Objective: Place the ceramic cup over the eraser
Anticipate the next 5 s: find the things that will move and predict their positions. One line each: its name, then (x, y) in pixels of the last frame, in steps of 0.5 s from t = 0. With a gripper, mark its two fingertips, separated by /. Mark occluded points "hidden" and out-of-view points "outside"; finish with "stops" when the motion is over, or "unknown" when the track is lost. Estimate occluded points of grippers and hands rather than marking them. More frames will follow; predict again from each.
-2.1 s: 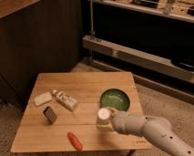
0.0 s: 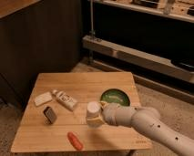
white ceramic cup: (94, 115) (93, 115) (86, 114) (79, 109) (71, 105) (65, 102) (62, 101) (60, 102) (57, 101) (54, 101) (51, 100)
robot's right gripper: (95, 104)/(88, 118) (92, 106)/(88, 114) (83, 110)/(82, 112) (77, 107)/(77, 109) (66, 101)/(66, 103) (62, 100)/(62, 101) (59, 99)/(59, 101) (56, 100)/(56, 101) (53, 100)/(52, 101) (50, 100)/(49, 101) (46, 97)/(45, 99)

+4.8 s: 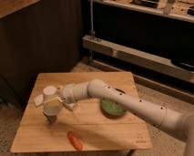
white ceramic cup: (52, 101) (50, 98) (49, 95) (49, 94) (49, 93) (49, 94) (48, 95) stops
robot's right gripper: (47, 98)/(47, 99) (46, 95)/(46, 96) (45, 92)/(45, 93) (45, 91)/(45, 92) (45, 90)/(45, 90) (45, 91)/(45, 91) (44, 92)/(43, 92) (44, 92)/(42, 94) stops

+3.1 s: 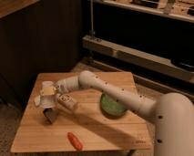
robot's right gripper: (44, 92)/(43, 92) (44, 92)/(41, 94) (44, 92)/(41, 94) stops

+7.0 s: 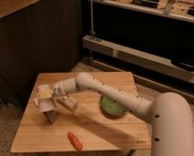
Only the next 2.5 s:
white ceramic cup: (45, 99) (46, 100) (46, 100) (47, 101) stops
robot's right gripper: (41, 94)/(38, 96) (41, 95)/(39, 98) (42, 96)/(40, 99) (42, 97)/(40, 100) (41, 100)/(39, 102) (43, 97)/(37, 104)

